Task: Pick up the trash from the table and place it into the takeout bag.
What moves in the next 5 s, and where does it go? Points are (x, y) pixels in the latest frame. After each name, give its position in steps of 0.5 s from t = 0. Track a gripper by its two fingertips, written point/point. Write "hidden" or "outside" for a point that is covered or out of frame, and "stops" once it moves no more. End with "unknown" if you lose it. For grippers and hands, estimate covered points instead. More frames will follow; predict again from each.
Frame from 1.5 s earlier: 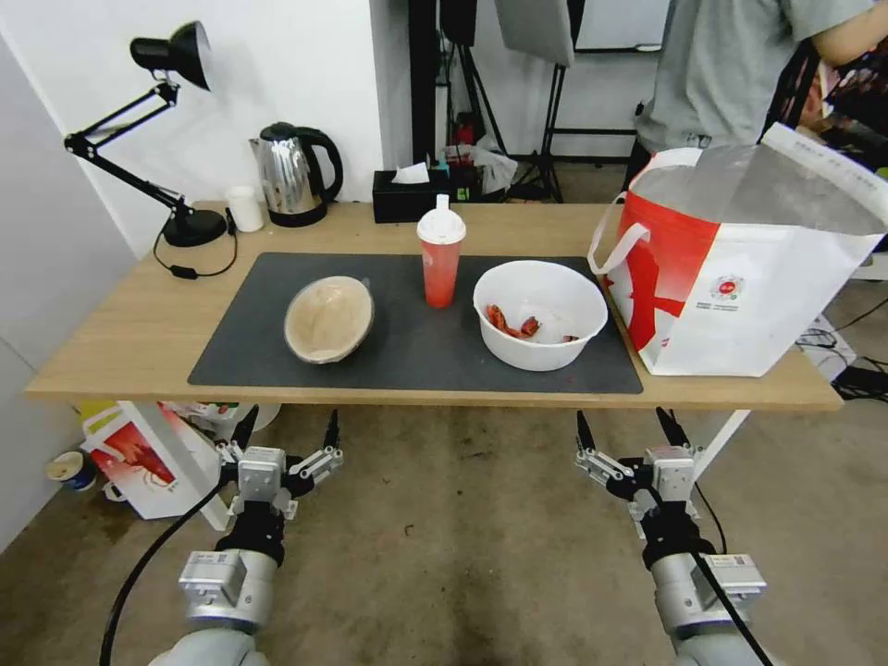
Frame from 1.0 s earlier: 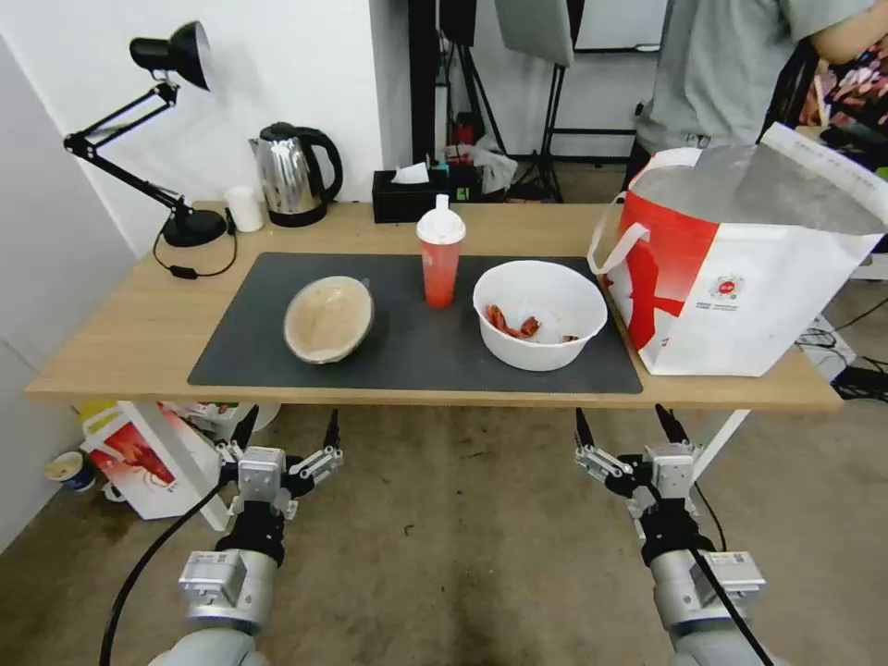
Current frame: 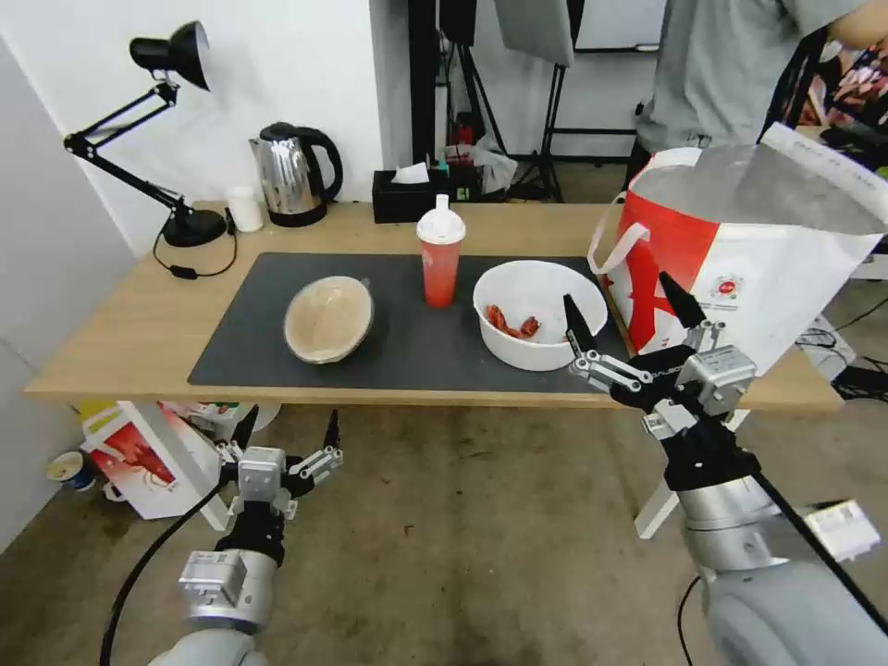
right gripper: (568, 296)/(662, 273) (534, 298)/(612, 264) (499, 301)/(562, 255) (531, 305)/(585, 257) (563, 309)/(608, 258) (575, 328)/(616, 274) (595, 312)/(637, 259) (597, 301)/(638, 250) (461, 314)/(497, 268) (462, 322)/(499, 265) (477, 326)/(512, 271)

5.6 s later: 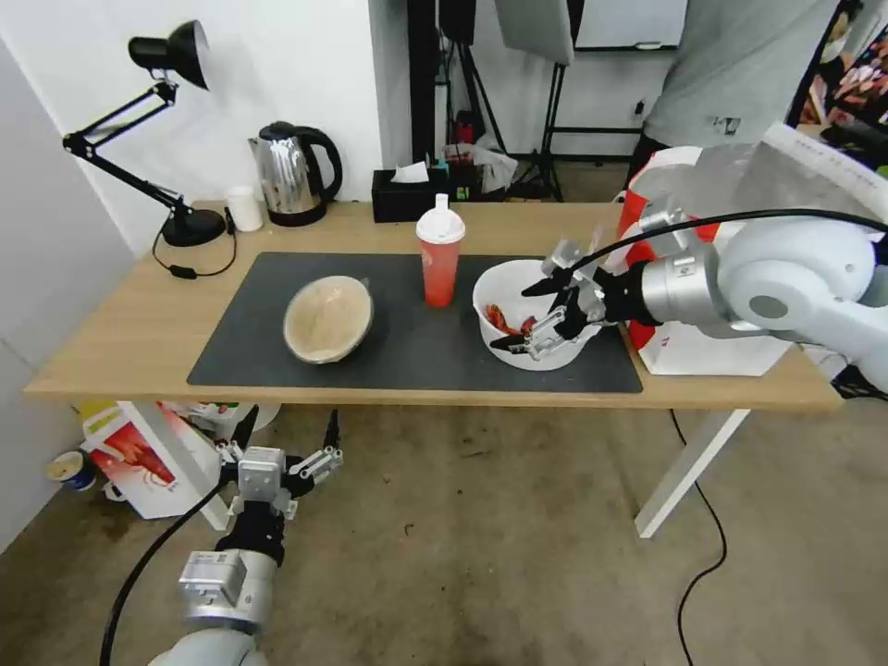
right gripper: (490, 344)/(522, 293) (498, 350)/(529, 303) (503, 351)/(530, 310) (504, 352)/(525, 321) (505, 353)/(520, 332) (511, 347)/(516, 340) (514, 346)/(518, 342) (514, 346)/(520, 338) (502, 354)/(517, 330) (491, 362)/(514, 321) (493, 367)/(516, 325)

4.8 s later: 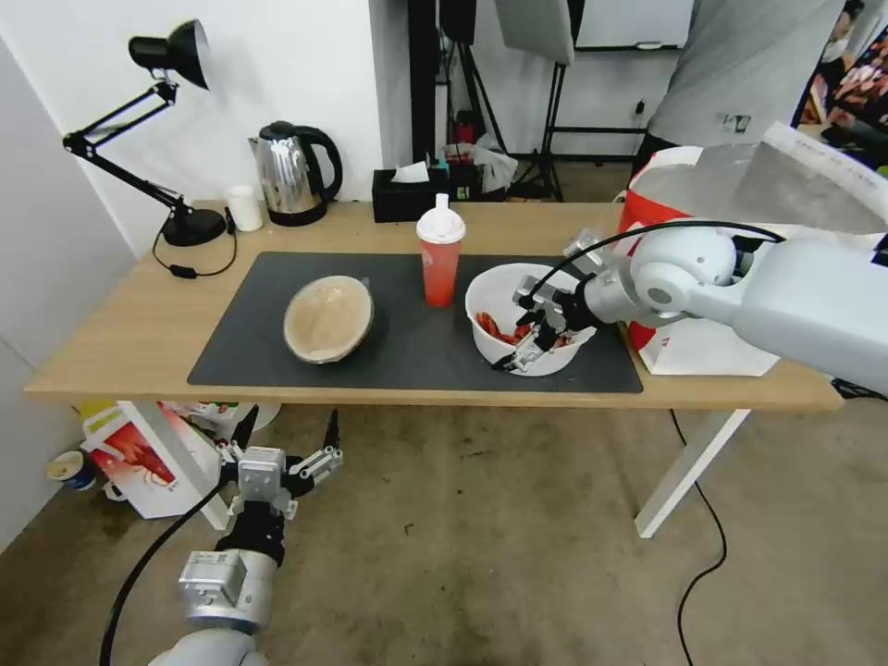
white plastic bowl with food scraps: (531, 319) (531, 319) (531, 319) (531, 316) (541, 314) (558, 291) (546, 247) (516, 202) (537, 150) (591, 108) (640, 110)
right gripper: (493, 366)/(516, 323) (494, 367)/(516, 328) (494, 362)/(508, 340) (502, 357)/(509, 348) (509, 352)/(515, 345) (522, 326)/(527, 319) (506, 284)/(512, 277) (477, 244)/(483, 237) (493, 191)/(498, 185) (544, 147)/(549, 140) (591, 146)/(597, 139)

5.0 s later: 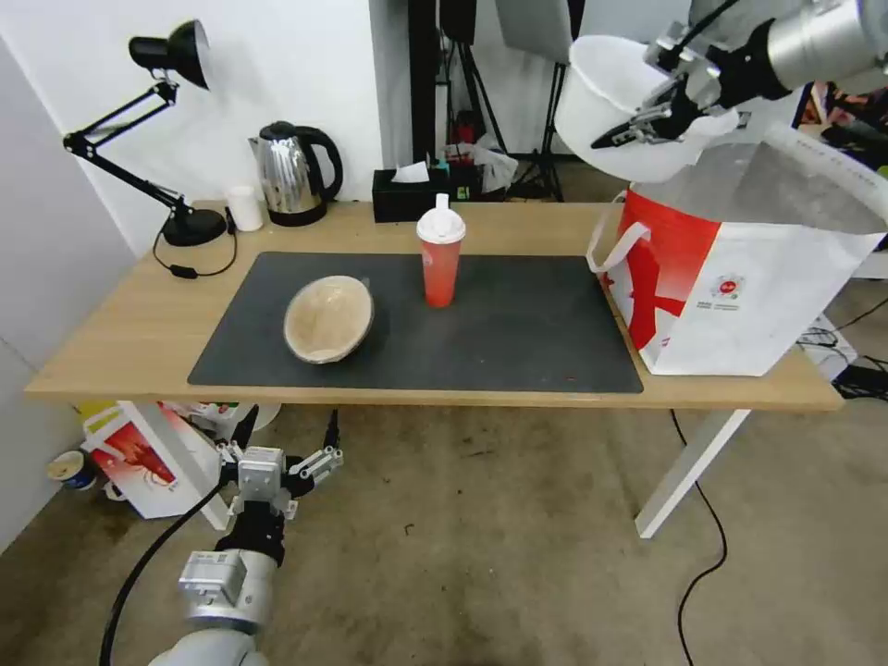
white plastic bowl with food scraps: (640, 110) (683, 114) (708, 128) (719, 140) (690, 203) (682, 228) stops
right gripper: (591, 146)/(597, 139) (633, 149)/(638, 142) (655, 162)/(660, 155) (667, 173)/(673, 166) (662, 179)/(687, 148) (642, 172)/(673, 126) (580, 100)/(623, 51) (522, 37)/(594, 8) (529, 108)/(609, 80) (539, 187)/(623, 154) (565, 256)/(661, 232)

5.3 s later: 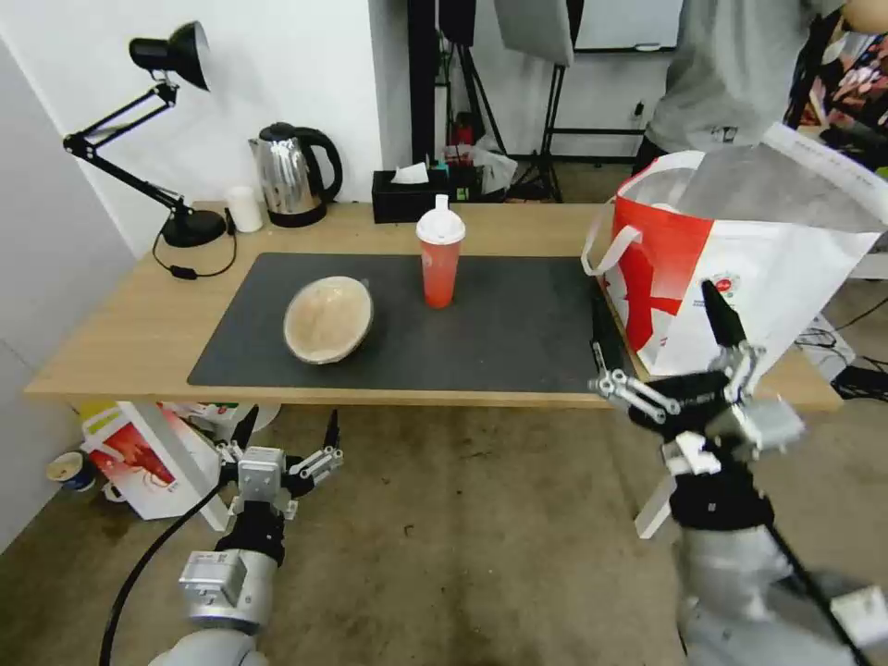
right gripper: (595, 289)/(706, 282) (578, 340)/(687, 338) (563, 375)/(671, 376) (551, 385)/(658, 383) (527, 363)/(623, 351) (499, 304)/(576, 282) (488, 268)/(557, 250) (470, 276)/(532, 260) (461, 274)/(520, 259) (453, 277)/(509, 261) (444, 284)/(498, 269)

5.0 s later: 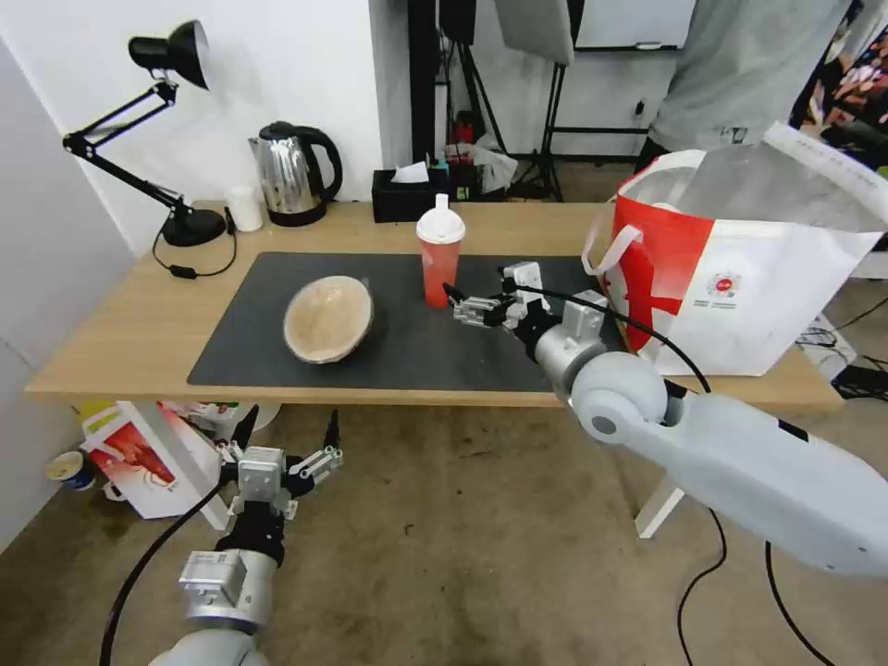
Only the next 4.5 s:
red drink cup with white lid: (440, 254) (440, 254) (440, 254) (440, 254) (440, 254) (434, 254) (433, 256) (453, 250) (483, 237) (514, 224)
right gripper: (444, 284)/(498, 269) (438, 274)/(489, 260) (431, 267)/(479, 254) (426, 267)/(472, 253) (423, 265)/(465, 251) (415, 261)/(454, 249) (418, 258)/(447, 248) (443, 249)/(466, 241) (477, 236)/(499, 228) (511, 223)/(531, 216)

